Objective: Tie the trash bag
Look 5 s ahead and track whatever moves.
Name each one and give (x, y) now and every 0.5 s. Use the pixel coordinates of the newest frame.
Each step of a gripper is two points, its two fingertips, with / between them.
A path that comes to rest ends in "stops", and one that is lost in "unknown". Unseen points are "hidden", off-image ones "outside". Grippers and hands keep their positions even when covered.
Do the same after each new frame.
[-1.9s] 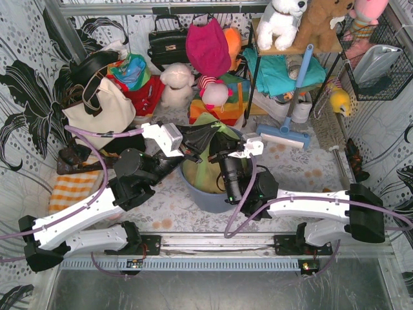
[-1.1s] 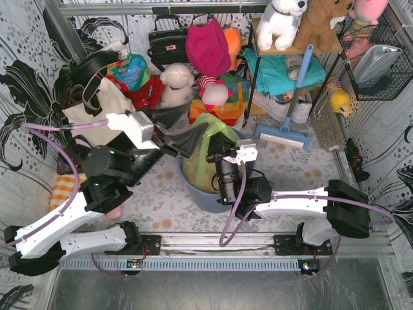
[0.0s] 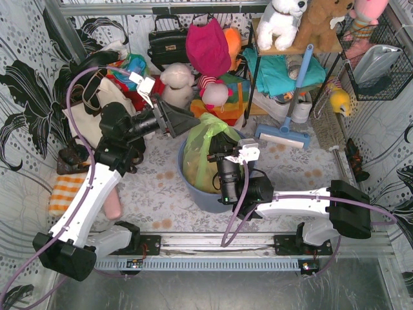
green trash bag: (214, 155) (214, 155) (214, 158) (213, 156) (213, 156) (213, 156) (212, 156) (210, 158) (208, 161) (206, 166) (206, 167)
blue trash bin: (216, 169) (216, 169) (216, 169) (216, 169) (216, 169) (216, 169) (215, 168) (214, 168) (211, 169) (208, 174) (208, 176)
robot's left gripper: (194, 113)/(200, 120) (201, 119)/(202, 121) (199, 131)/(199, 131) (197, 139)/(199, 142) (182, 118)/(193, 134) (189, 116)/(199, 134) (198, 130)/(199, 130) (199, 144)/(199, 144) (201, 152)/(201, 152) (204, 153)/(204, 153) (200, 148)/(202, 158)
robot's right gripper: (215, 125)/(215, 125) (215, 124)/(215, 124) (214, 124)/(214, 124) (209, 122)/(209, 122) (207, 123)/(207, 123) (208, 123)/(208, 123) (206, 123)/(206, 123) (202, 122)/(202, 122) (194, 125)/(194, 125) (193, 128)/(193, 128) (191, 129)/(191, 129)

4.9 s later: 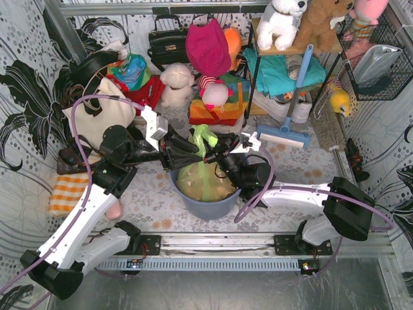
robot's left gripper: (203, 149)/(204, 157) (180, 145)/(186, 152) (164, 130)/(175, 139) (184, 138)/(192, 148) (196, 153)/(199, 163) (194, 152)/(199, 162) (179, 141)/(186, 150) (173, 139)/(181, 147) (169, 137)/(178, 147) (178, 137)/(185, 148) (182, 141)/(185, 147)
robot's right gripper: (192, 129)/(192, 129) (189, 133)/(189, 133) (189, 134)/(189, 134) (185, 134)/(185, 134) (184, 135)/(184, 135) (179, 139)/(179, 139) stops

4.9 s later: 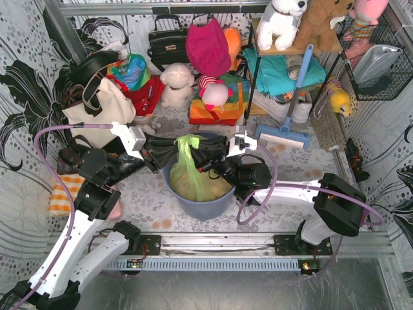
robot's left gripper: (182, 141)/(185, 146) (184, 144)/(184, 144) (176, 134)/(176, 134) (175, 130)/(175, 130) (173, 128)/(173, 128) (174, 128)/(174, 128) (174, 127)/(174, 127) (168, 116)/(168, 116) (163, 116)/(163, 116) (147, 112)/(167, 112) (167, 131)/(183, 130)
robot's right gripper: (177, 141)/(177, 141) (178, 141)/(178, 141) (186, 148)/(187, 146) (200, 146)/(202, 143) (187, 136)/(193, 131) (176, 157)/(182, 154) (178, 160)/(178, 160) (202, 167)/(202, 167) (212, 187)/(212, 187) (209, 186)/(211, 185) (201, 177)/(210, 175)

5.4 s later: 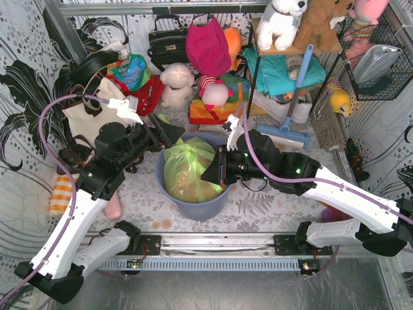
robot's left gripper: (169, 131)/(184, 129) (180, 127)/(180, 127) (179, 111)/(179, 111) (176, 124)/(176, 124) (175, 120)/(175, 120) (181, 127)/(181, 127) (184, 129)/(184, 129) (183, 129)/(183, 129) (181, 115)/(181, 115) (185, 129)/(185, 129) (185, 128)/(185, 128)
robot's right gripper: (202, 177)/(203, 176) (203, 176)/(203, 176) (206, 160)/(206, 160) (213, 179)/(213, 179) (221, 187)/(221, 187) (208, 182)/(218, 180) (190, 175)/(194, 174) (186, 168)/(187, 168) (189, 157)/(189, 157) (204, 183)/(204, 183) (193, 176)/(199, 173)

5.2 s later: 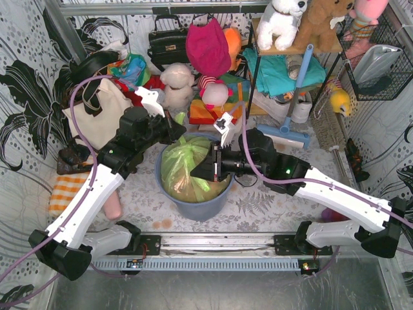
robot's left gripper: (185, 128)/(185, 128) (185, 128)/(185, 128) (188, 115)/(188, 115) (191, 127)/(191, 127) (194, 128)/(194, 128) (195, 129)/(195, 129) (195, 129)/(195, 129) (196, 130)/(196, 130) (195, 130)/(195, 130) (192, 123)/(192, 123) (191, 120)/(191, 120)
robot's right gripper: (191, 173)/(191, 173) (189, 163)/(189, 163) (186, 174)/(186, 174) (210, 177)/(216, 154) (204, 178)/(208, 155) (210, 173)/(216, 151) (212, 174)/(213, 152) (196, 171)/(195, 154) (188, 164)/(188, 157) (189, 147)/(189, 147) (198, 171)/(198, 171)

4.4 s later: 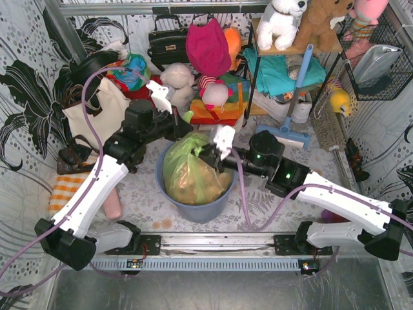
robot's left gripper: (193, 127)/(193, 127) (191, 113)/(191, 113) (187, 120)/(187, 120) (187, 131)/(187, 131) (188, 130)/(188, 130) (161, 115)/(179, 118) (128, 144)/(151, 138) (121, 161)/(142, 152) (120, 153)/(140, 145) (132, 149)/(152, 145) (132, 148)/(152, 145)
robot's right gripper: (191, 152)/(191, 152) (195, 162)/(195, 162) (202, 169)/(202, 169) (215, 188)/(215, 188) (222, 174)/(226, 167) (239, 155)/(247, 150) (267, 147)/(292, 146) (299, 160)/(323, 165) (295, 156)/(318, 159) (285, 151)/(307, 151) (287, 151)/(308, 152)

